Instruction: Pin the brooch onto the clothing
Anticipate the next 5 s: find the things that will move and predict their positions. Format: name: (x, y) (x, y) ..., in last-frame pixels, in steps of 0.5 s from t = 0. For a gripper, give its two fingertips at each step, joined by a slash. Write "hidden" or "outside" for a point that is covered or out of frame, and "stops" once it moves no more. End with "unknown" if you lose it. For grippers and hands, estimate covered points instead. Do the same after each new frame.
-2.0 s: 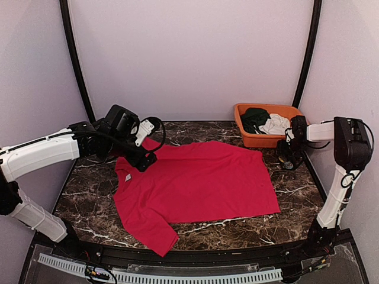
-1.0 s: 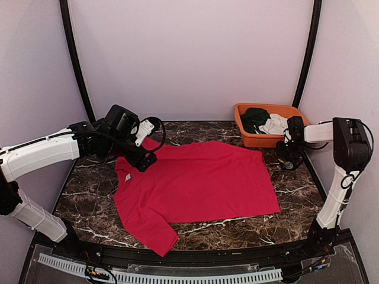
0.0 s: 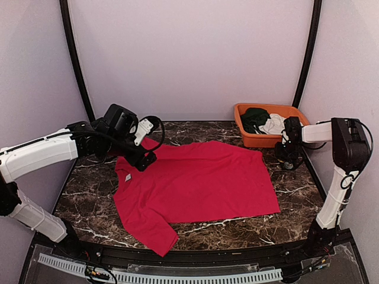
round brooch: (281, 160) (276, 165) (274, 168) (274, 168) (274, 168) (274, 168) (274, 168) (274, 168) (273, 168) (271, 170) (270, 171)
robot's left gripper: (137, 141)/(156, 159) (137, 141)/(156, 159) (137, 141)/(156, 159) (137, 141)/(155, 159) (137, 141)/(155, 159) (137, 141)/(155, 159) (138, 141)/(156, 159) (138, 142)/(156, 160) (154, 141)/(173, 156) (203, 144)/(221, 154) (241, 147)/(248, 148)
robot's right gripper: (275, 156)/(286, 158) (277, 156)/(284, 158) (265, 160)/(276, 160) (266, 166)/(276, 167) (267, 165)/(277, 165) (271, 165)/(280, 166) (273, 164)/(278, 165) (271, 165)/(274, 166) (269, 164)/(277, 166) (264, 164)/(278, 164) (268, 165)/(278, 168)

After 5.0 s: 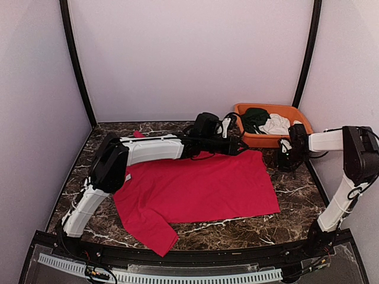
round brooch: (271, 170) (269, 171) (267, 173) (266, 173) (266, 173) (265, 174) (263, 172) (261, 169) (259, 165) (256, 165) (252, 169)
robot's left gripper: (239, 147)/(247, 148) (246, 157)/(252, 154) (244, 172)/(249, 169) (244, 173)/(249, 170) (248, 173)/(253, 170) (248, 173)/(253, 170) (247, 174)/(253, 171) (249, 172)/(254, 168) (249, 173)/(253, 169) (250, 171)/(254, 167) (251, 169)/(253, 167)
robot's right gripper: (268, 165)/(278, 168) (268, 164)/(276, 168) (263, 165)/(270, 170) (266, 164)/(273, 169) (266, 167)/(271, 171) (266, 170)/(269, 173) (266, 169)/(267, 170) (265, 165)/(266, 166) (263, 162)/(263, 162) (258, 164)/(258, 165) (255, 166)/(255, 166)

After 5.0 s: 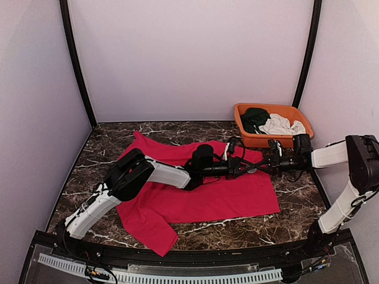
round brooch: (252, 169) (251, 169) (248, 163) (243, 151) hidden (231, 172) (233, 172) stops
robot's left gripper: (251, 169)/(253, 167) (251, 168)/(251, 168) (247, 175)/(247, 175) (237, 140)/(237, 140) (224, 159)/(225, 160) (231, 172)/(231, 173) (235, 171)/(235, 171) (238, 171)/(238, 172) (238, 171)/(238, 171) (238, 171)/(237, 171) (238, 166)/(235, 174)
robot's right gripper: (255, 166)/(255, 166) (255, 166)/(255, 166) (254, 160)/(260, 169) (264, 141)/(274, 146) (260, 148)/(267, 158) (250, 145)/(255, 155) (245, 154)/(249, 162) (238, 163)/(238, 167) (238, 163)/(238, 165) (237, 166)/(237, 167) (236, 166)/(236, 166)

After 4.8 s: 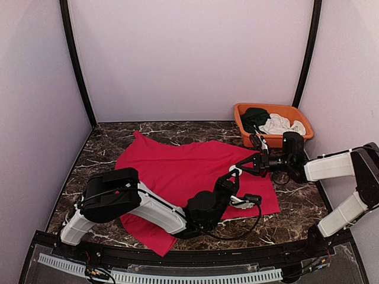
round brooch: (235, 171) (236, 172) (241, 163) (248, 162) (249, 167) (247, 171) (244, 176) (243, 176) (243, 176) (245, 175) (238, 156)
robot's left gripper: (237, 170)/(237, 171) (235, 163)/(232, 176) (207, 154)/(221, 175) (210, 144)/(222, 158) (230, 167)/(229, 170) (236, 166)/(235, 167) (240, 169)/(239, 169) (241, 174)/(240, 174) (241, 175)/(241, 175) (242, 174)/(242, 174) (237, 158)/(237, 158)
robot's right gripper: (236, 166)/(236, 166) (236, 167)/(236, 167) (241, 156)/(242, 156) (249, 155)/(249, 155) (249, 160)/(249, 160) (247, 164)/(247, 164) (244, 170)/(244, 170) (244, 169)/(244, 169) (243, 169)/(244, 169) (243, 169)/(244, 169) (250, 162)/(250, 160)

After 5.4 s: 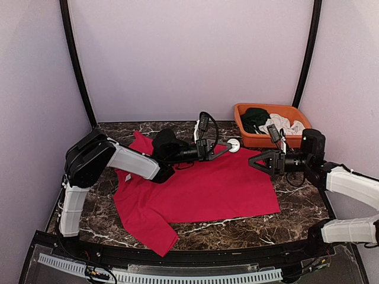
round brooch: (233, 146) (236, 151) (237, 153) (236, 154) (235, 153) (234, 149) (234, 160) (234, 175) (234, 178) stops
robot's left gripper: (231, 147)/(231, 147) (233, 152)/(233, 152) (235, 154)/(236, 154) (234, 156)/(234, 156) (234, 155)/(234, 155) (229, 157)/(231, 158) (212, 148)/(215, 150) (229, 155)/(231, 159) (233, 176)/(233, 179) (233, 173)/(233, 175) (232, 177)/(232, 177)
robot's right gripper: (250, 163)/(249, 160) (243, 156)/(242, 154) (238, 159)/(237, 159) (237, 159)/(236, 160) (236, 158)/(235, 159) (235, 157)/(235, 157) (237, 159)/(237, 159) (237, 181)/(237, 181) stops

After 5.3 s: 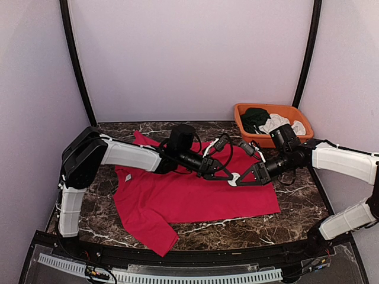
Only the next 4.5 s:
round brooch: (235, 179) (233, 172) (229, 165) (227, 163) (227, 162) (227, 162) (226, 164) (227, 163) stops
robot's left gripper: (232, 178)/(232, 178) (231, 170)/(231, 170) (222, 167)/(222, 167) (224, 163)/(224, 163) (224, 162)/(224, 163) (224, 162)/(224, 162) (224, 162)/(224, 163) (225, 163)/(226, 163) (226, 165)/(227, 164) (228, 165)/(228, 164)
robot's right gripper: (237, 183)/(237, 183) (237, 176)/(238, 175) (241, 163)/(244, 163) (234, 161)/(234, 160) (230, 160)/(230, 160) (228, 159)/(228, 159) (228, 161)/(228, 161) (228, 159)/(228, 158) stops

